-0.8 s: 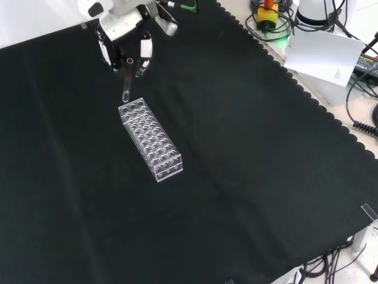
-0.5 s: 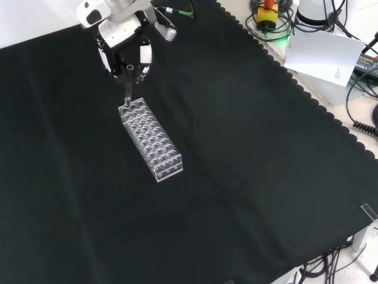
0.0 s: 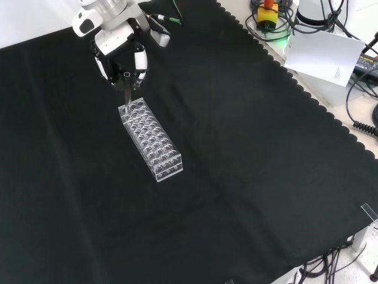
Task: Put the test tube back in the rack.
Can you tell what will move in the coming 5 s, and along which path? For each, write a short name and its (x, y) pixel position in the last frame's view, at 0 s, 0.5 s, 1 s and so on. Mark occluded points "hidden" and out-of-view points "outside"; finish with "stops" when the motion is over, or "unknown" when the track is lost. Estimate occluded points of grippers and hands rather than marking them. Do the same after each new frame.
clear test tube: (128, 93) (129, 98) (130, 101) (132, 104) (133, 106) (132, 107) (133, 108) (134, 111) (134, 114) (135, 117) (138, 120)
robot's hand: (130, 84) (130, 87) (130, 89) (133, 94) (135, 98) (133, 98) (134, 99) (135, 103) (135, 105) (136, 110) (139, 117)

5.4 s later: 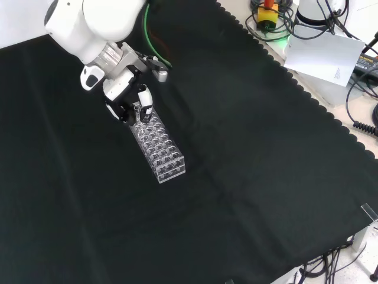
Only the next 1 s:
robot's hand: (141, 118) (132, 116) (128, 108)

